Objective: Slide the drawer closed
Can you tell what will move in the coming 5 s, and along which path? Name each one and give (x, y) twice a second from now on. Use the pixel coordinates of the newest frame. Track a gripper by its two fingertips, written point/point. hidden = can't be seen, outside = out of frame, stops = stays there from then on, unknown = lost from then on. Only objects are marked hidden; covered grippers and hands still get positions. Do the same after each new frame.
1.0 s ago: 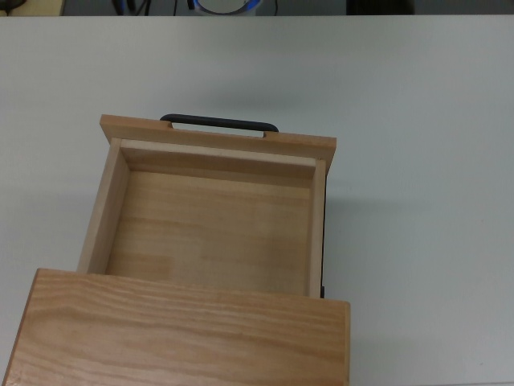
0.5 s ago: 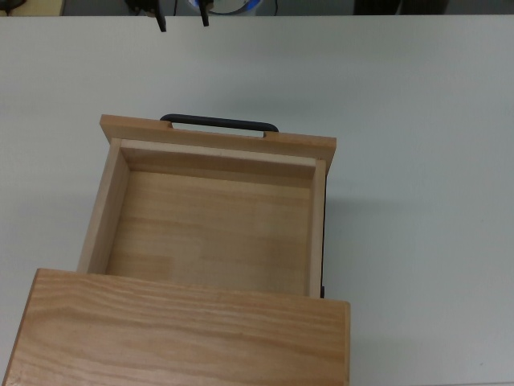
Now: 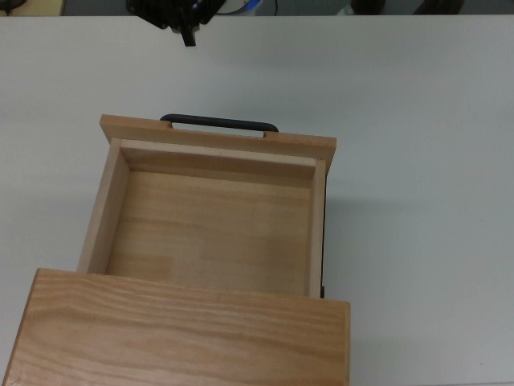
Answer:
wooden drawer with black handle: (212, 219) (212, 219) (212, 219) (206, 257) (202, 290) (196, 330) (193, 354) (191, 367) stops
gripper: (189, 42)/(192, 42) (200, 83)/(200, 83) (206, 119)/(207, 119) (203, 168)/(204, 168) (206, 204)/(207, 204) (201, 244)/(201, 244) (196, 271)/(197, 271) (194, 284)/(195, 284) (176, 239)/(176, 239) (178, 147)/(178, 147) (190, 70)/(191, 70)

